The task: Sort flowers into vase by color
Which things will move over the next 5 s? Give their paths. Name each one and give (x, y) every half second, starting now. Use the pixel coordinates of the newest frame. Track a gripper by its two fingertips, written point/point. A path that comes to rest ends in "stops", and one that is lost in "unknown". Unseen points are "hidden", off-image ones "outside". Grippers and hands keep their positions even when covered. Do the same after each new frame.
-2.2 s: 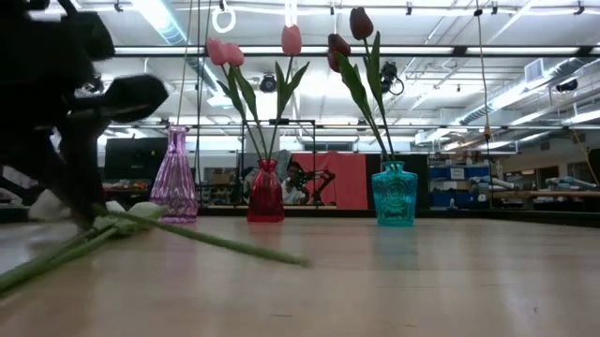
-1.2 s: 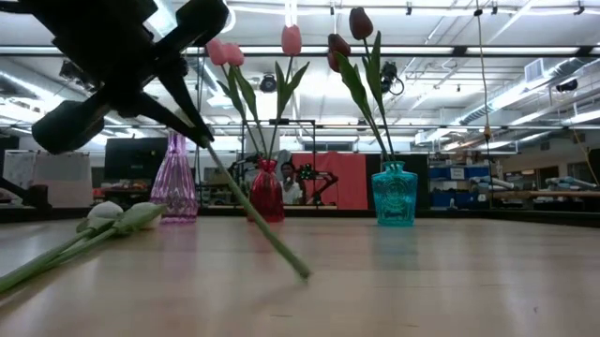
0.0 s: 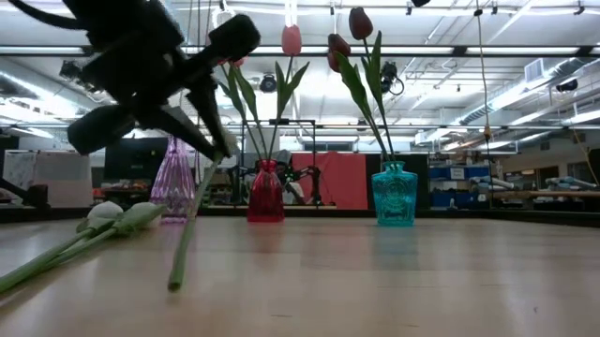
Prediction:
white tulip: (201, 198) (216, 260) (216, 260) (214, 261) (213, 261) (215, 261) (212, 256) (172, 235) (167, 230) (161, 226) (161, 226)
white tulip: (90, 242) (90, 242) (90, 242) (90, 242) (90, 242) (90, 242) (88, 239) (82, 227) stops
white tulip: (67, 243) (67, 243) (67, 243) (67, 243) (67, 243) (67, 243) (66, 240) (61, 225) stops
robot's left gripper: (230, 155)/(222, 160) (224, 134)/(207, 141) (229, 175)/(242, 164) (235, 217)/(251, 210) (217, 220)/(236, 209) (226, 242)/(249, 231) (239, 240)/(256, 232) (229, 235)/(230, 235) (200, 205)/(204, 205) (208, 202)/(219, 204) (206, 216)/(219, 219)
robot's right gripper: outside outside outside/(365, 10) (367, 22)/(369, 34) (366, 21)/(368, 33) (364, 18)/(365, 30) (364, 18)/(365, 29) (371, 14)/(370, 26) stops

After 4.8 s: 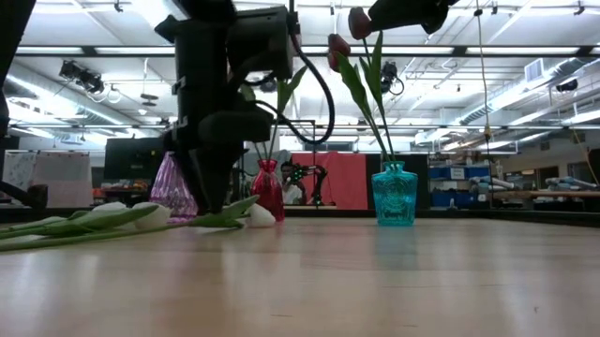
white tulip: (161, 226) (161, 226) (183, 201) (197, 76) (200, 15) (202, 11) (189, 47) (194, 73) (203, 84) (209, 92) (214, 95)
purple glass vase: (174, 180) (174, 180) (174, 180) (174, 180) (174, 180) (174, 180) (174, 180) (177, 180) (198, 179) stops
robot's left gripper: (206, 208)/(217, 212) (217, 217)/(228, 220) (236, 200)/(237, 200) (251, 49)/(251, 48) outside outside (206, 3)/(206, 2) (205, 26)/(205, 25) (213, 33)/(213, 31) (221, 51)/(222, 47) (178, 101)/(175, 87)
robot's right gripper: (370, 17)/(370, 28) (370, 16)/(370, 28) (371, 18)/(371, 29) (388, 16)/(388, 26) (381, 10)/(382, 21) outside/(377, 12) stops

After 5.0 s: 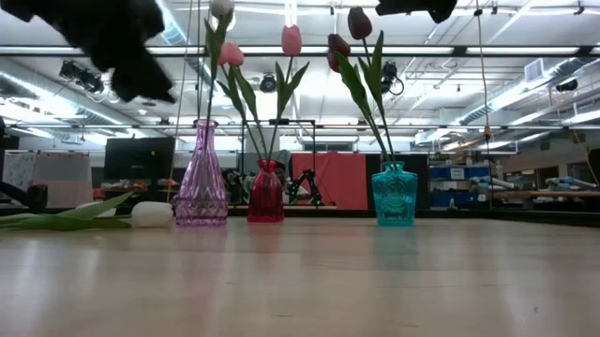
white tulip: (80, 219) (80, 219) (80, 220) (84, 205) (138, 97) (182, 22) (197, 16) (206, 34) (207, 61) (208, 89) (210, 93)
robot's left gripper: (178, 101)/(175, 87) (98, 185)/(105, 175) (102, 220)/(109, 219) (104, 223)/(105, 223) (178, 43)/(178, 42) outside outside outside (210, 39)/(210, 38) (207, 86)/(208, 75) (88, 172)/(95, 162)
robot's right gripper: outside/(377, 12) (375, 10)/(375, 23) (375, 17)/(375, 29) stops

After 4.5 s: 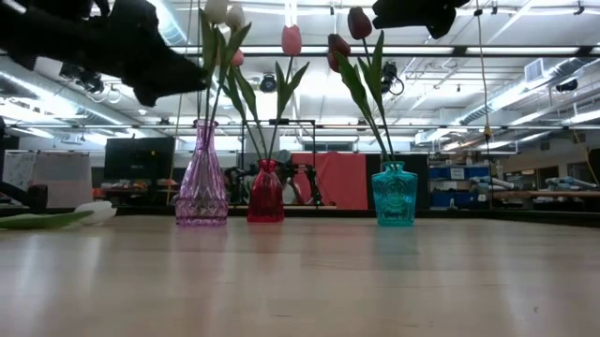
white tulip: (49, 219) (49, 219) (49, 219) (68, 168) (91, 104) (172, 27) (184, 11) (189, 12) (189, 19) (193, 47) (202, 89)
robot's left gripper: (207, 86)/(208, 75) (88, 172)/(95, 162) (57, 211)/(65, 212) (69, 227)/(71, 228) (136, 120)/(136, 118) outside outside outside outside outside (213, 53)/(213, 50)

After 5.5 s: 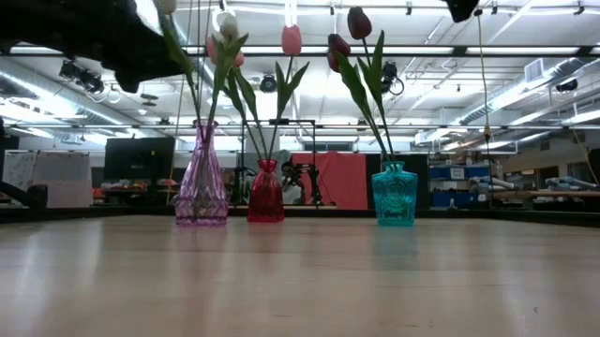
white tulip: (213, 99) (203, 93) stops
white tulip: (190, 84) (179, 88) stops
purple glass vase: (202, 179) (188, 178) stops
robot's left gripper: (189, 70)/(188, 57) (170, 67)/(167, 53) (172, 60)/(165, 41) (152, 59)/(138, 36) (147, 52)/(130, 25) (150, 67)/(130, 40) (150, 44)/(125, 15) (146, 32)/outside (151, 41)/(128, 8) stops
robot's right gripper: outside outside/(437, 0) outside/(442, 2) outside outside/(481, 11) outside/(489, 13) outside/(489, 10) (479, 50)/(474, 64) (478, 60)/(472, 72) stops

